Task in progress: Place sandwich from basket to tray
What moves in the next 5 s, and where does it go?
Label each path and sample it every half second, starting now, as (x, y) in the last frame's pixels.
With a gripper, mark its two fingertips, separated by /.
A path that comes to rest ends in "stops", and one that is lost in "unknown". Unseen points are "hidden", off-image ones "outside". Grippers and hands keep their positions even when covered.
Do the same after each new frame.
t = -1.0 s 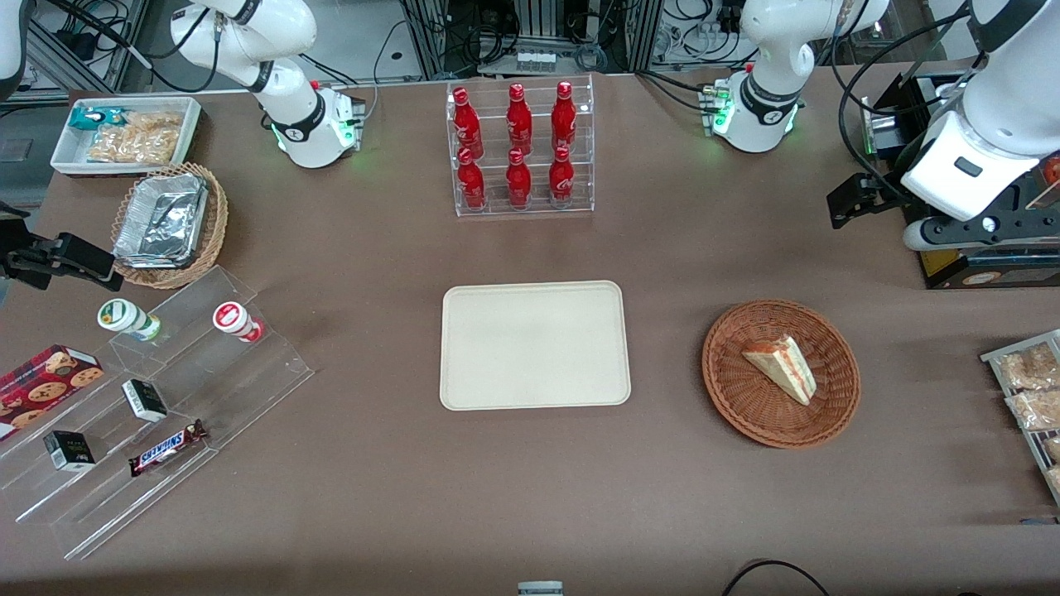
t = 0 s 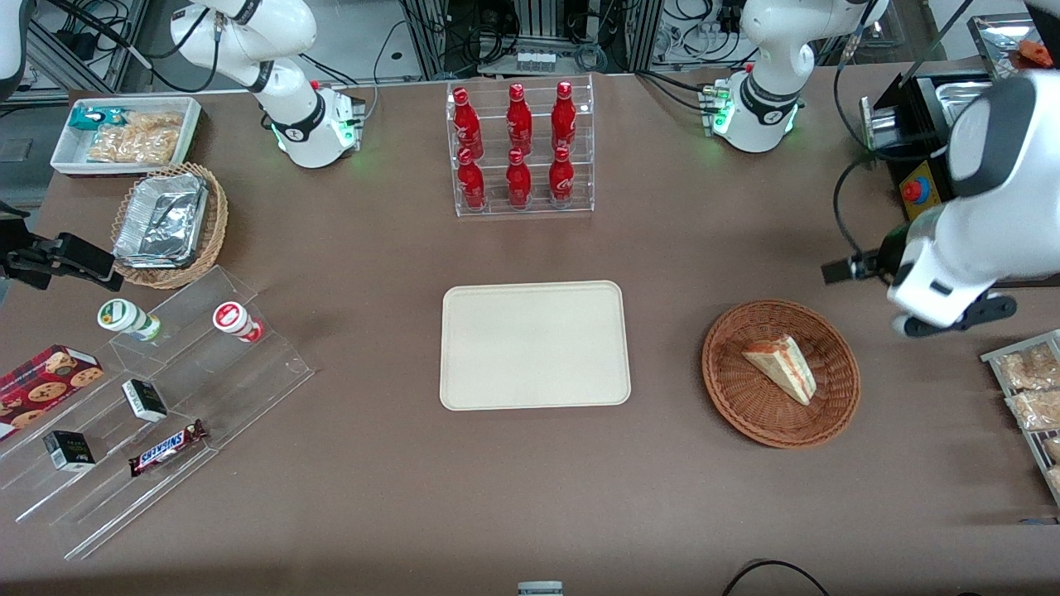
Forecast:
triangular sandwich: (782, 366) (782, 366) (782, 366) (781, 367) (777, 370) (696, 359) (615, 347) (540, 336) stops
gripper: (829, 273)/(888, 259) (786, 334)/(829, 307) (768, 358)/(799, 324) (767, 367)/(792, 334) (770, 365)/(780, 352) (692, 357)/(700, 352) (579, 318)/(589, 317) (538, 306)/(550, 306) (524, 322)/(554, 321) (527, 345)/(576, 342) (659, 331)/(717, 318)

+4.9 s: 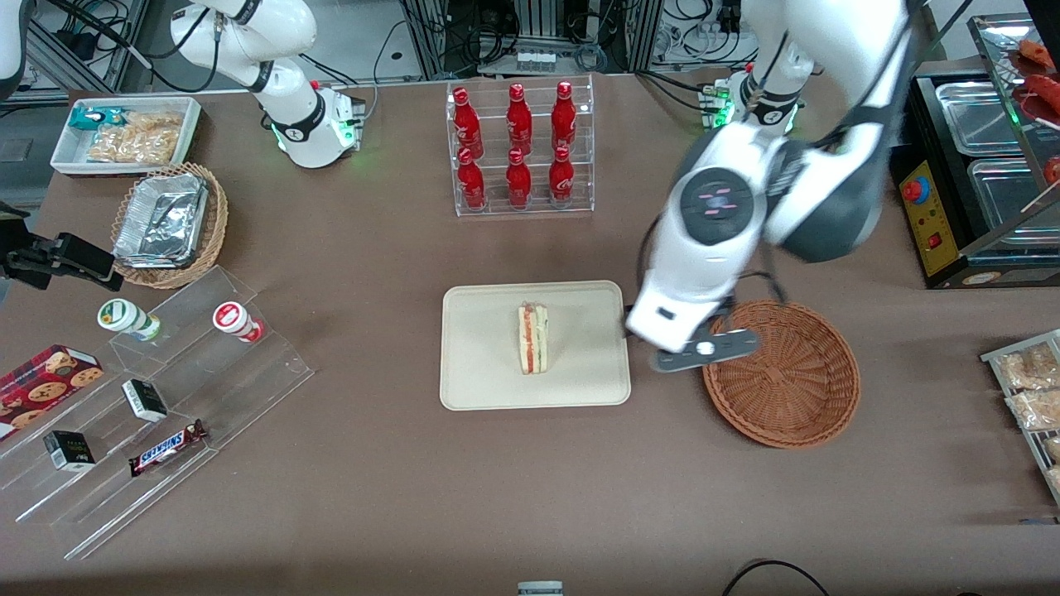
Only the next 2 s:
gripper: (643, 335)/(700, 322) (798, 284)/(864, 276) (844, 217)/(912, 208) (842, 207)/(910, 201) (855, 219)/(925, 213)

